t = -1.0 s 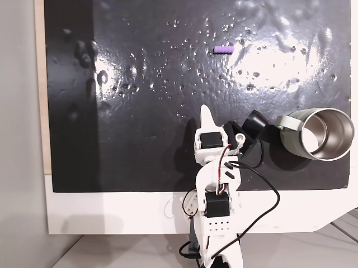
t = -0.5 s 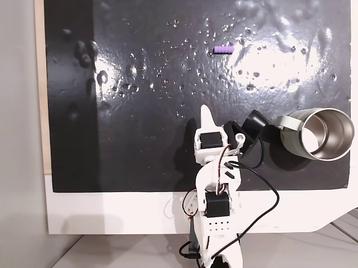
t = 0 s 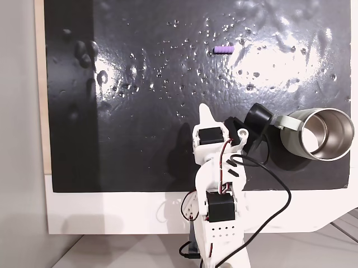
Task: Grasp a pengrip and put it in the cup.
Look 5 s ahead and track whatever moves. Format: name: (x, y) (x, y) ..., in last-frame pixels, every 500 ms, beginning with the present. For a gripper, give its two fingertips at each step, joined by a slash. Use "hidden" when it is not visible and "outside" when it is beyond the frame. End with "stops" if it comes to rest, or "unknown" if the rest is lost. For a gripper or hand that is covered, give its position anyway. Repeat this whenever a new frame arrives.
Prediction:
purple pen grip: (224, 50) (224, 50) (224, 50) (224, 50) hidden hidden hidden (242, 38) (271, 73) (299, 109) (328, 144)
gripper: (206, 105)/(206, 105) (200, 82)/(200, 64) (223, 60)/(228, 32) (233, 57)/(235, 32) (227, 61)/(227, 40) (226, 62)/(226, 60) (234, 38)/(234, 37) (247, 40)/(247, 39) (297, 91)/(298, 90) (331, 148)/(332, 147) (332, 152)/(350, 141)

